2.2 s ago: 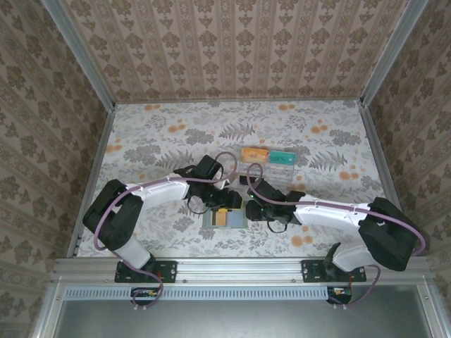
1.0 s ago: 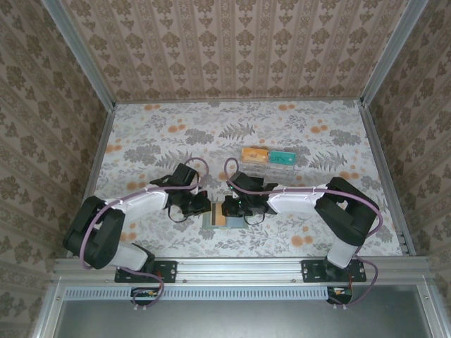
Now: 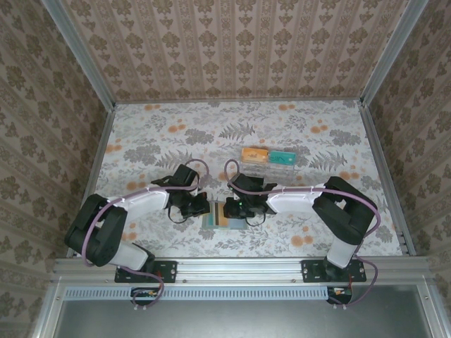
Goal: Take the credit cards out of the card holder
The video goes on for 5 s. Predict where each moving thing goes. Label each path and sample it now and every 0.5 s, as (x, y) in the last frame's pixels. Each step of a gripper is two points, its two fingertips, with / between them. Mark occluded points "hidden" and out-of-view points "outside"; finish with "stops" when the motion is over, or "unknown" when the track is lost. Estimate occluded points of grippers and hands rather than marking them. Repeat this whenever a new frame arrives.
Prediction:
orange card with black stripe: (222, 214) (220, 214) (219, 215) (219, 215) (219, 215) (222, 214) (222, 213) (228, 214) (236, 205) (242, 191) (252, 164)
robot's left gripper: (208, 212)/(208, 212) (207, 213)/(207, 213) (209, 213)/(209, 213) (209, 216)/(209, 216) (209, 216)/(209, 216) (209, 215)/(209, 215) (210, 215)/(210, 215) (210, 215)/(210, 215) (210, 215)/(210, 215) (206, 206)/(211, 205) (193, 190)/(208, 184)
robot's right gripper: (226, 214)/(227, 214) (225, 213)/(229, 213) (228, 214)/(232, 215) (224, 214)/(228, 215) (225, 214)/(225, 214) (228, 211)/(230, 212) (226, 212)/(228, 212) (232, 212)/(232, 212) (244, 208)/(244, 208) (245, 189)/(245, 189) (256, 166)/(256, 165)

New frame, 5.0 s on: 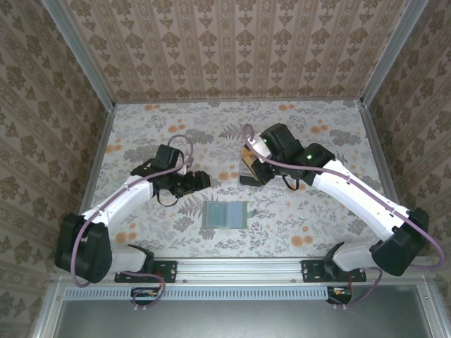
orange card with black stripe: (252, 164) hidden hidden (255, 159) (255, 156) stops
robot's left gripper: (194, 190)/(209, 185) (188, 186)/(207, 179) (185, 185)/(204, 177) (184, 184)/(203, 176) (184, 184)/(203, 176) (183, 184)/(203, 176) (191, 189)/(206, 183) (202, 201)/(215, 197) (205, 210)/(217, 207) (208, 213)/(217, 211) (208, 214)/(217, 212)
robot's right gripper: (255, 166)/(256, 166) (253, 159)/(253, 158) (256, 153)/(257, 152) (255, 155)/(255, 155) (256, 157)/(257, 151) (257, 150)/(260, 141) (260, 149)/(261, 148) (253, 204)/(254, 203) (245, 218)/(246, 218) stops

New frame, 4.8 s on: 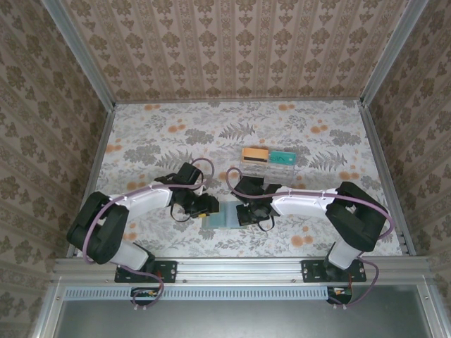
robot's left gripper: (209, 214)/(217, 212) (207, 214)/(216, 212) (207, 214)/(215, 212) (208, 214)/(220, 212) (213, 214)/(224, 211) (221, 210)/(231, 208) (226, 208)/(235, 206) (208, 210)/(208, 210) (206, 213)/(206, 213) stops
robot's right gripper: (244, 219)/(245, 219) (243, 219)/(244, 219) (243, 219)/(243, 219) (243, 219)/(243, 219) (243, 219)/(243, 219) (243, 219)/(244, 219) (248, 210)/(251, 209) (228, 210)/(230, 210) (223, 213)/(226, 213) (222, 213)/(224, 214) (228, 213)/(229, 213)

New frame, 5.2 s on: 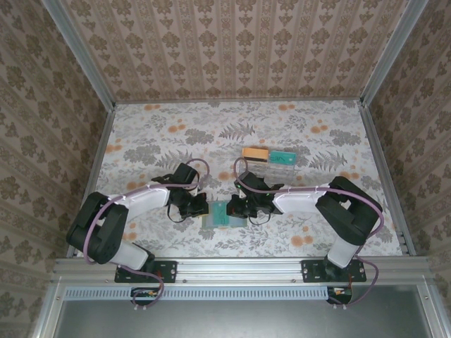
teal VIP card: (221, 213) (219, 213) (230, 212) (238, 202) (256, 183) hidden hidden hidden hidden hidden hidden
robot's left gripper: (207, 214)/(207, 214) (207, 214)/(207, 214) (207, 214)/(207, 214) (206, 212)/(206, 212) (198, 196)/(211, 193) (193, 191)/(213, 186) (192, 190)/(212, 185) (191, 189)/(212, 185) stops
robot's right gripper: (228, 213)/(229, 213) (226, 213)/(226, 213) (236, 210)/(237, 210) (243, 203)/(244, 203) (258, 182)/(259, 181) (280, 166)/(280, 165) (285, 158)/(285, 157) (284, 156)/(284, 156) (284, 160)/(284, 159) (284, 162)/(286, 154) (283, 157)/(286, 147)

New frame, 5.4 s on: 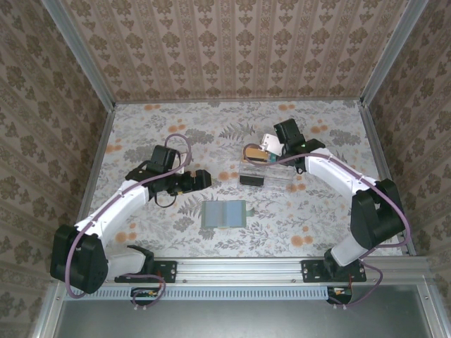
robot's left gripper: (189, 187)/(209, 182) (189, 188)/(209, 183) (195, 198)/(207, 194) (201, 211)/(210, 209) (205, 215)/(214, 213) (210, 216)/(219, 213) (214, 214)/(223, 212) (211, 215)/(221, 212) (206, 213)/(216, 211) stops
robot's right gripper: (285, 154)/(289, 143) (286, 149)/(288, 147) (267, 189)/(267, 189) (247, 211)/(248, 211) (245, 214)/(245, 214) stops

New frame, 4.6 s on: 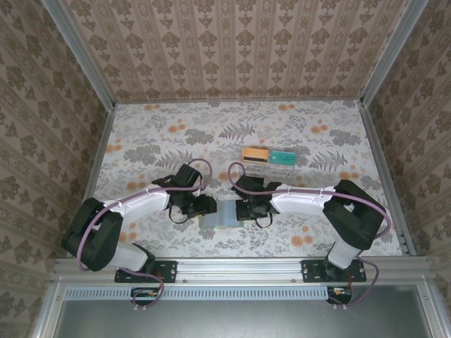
robot's left gripper: (204, 213)/(214, 211) (204, 213)/(214, 211) (200, 215)/(210, 212) (202, 214)/(212, 212) (205, 215)/(215, 212) (209, 213)/(219, 210) (215, 208)/(225, 206) (226, 208)/(236, 206) (206, 206)/(208, 205) (203, 213)/(204, 213) (203, 214)/(203, 214)
robot's right gripper: (242, 215)/(243, 215) (241, 215)/(242, 215) (241, 215)/(242, 215) (241, 215)/(242, 215) (241, 215)/(242, 215) (241, 215)/(241, 215) (242, 214)/(242, 214) (252, 203)/(252, 203) (231, 207)/(233, 207) (220, 214)/(222, 214) (218, 213)/(220, 213)

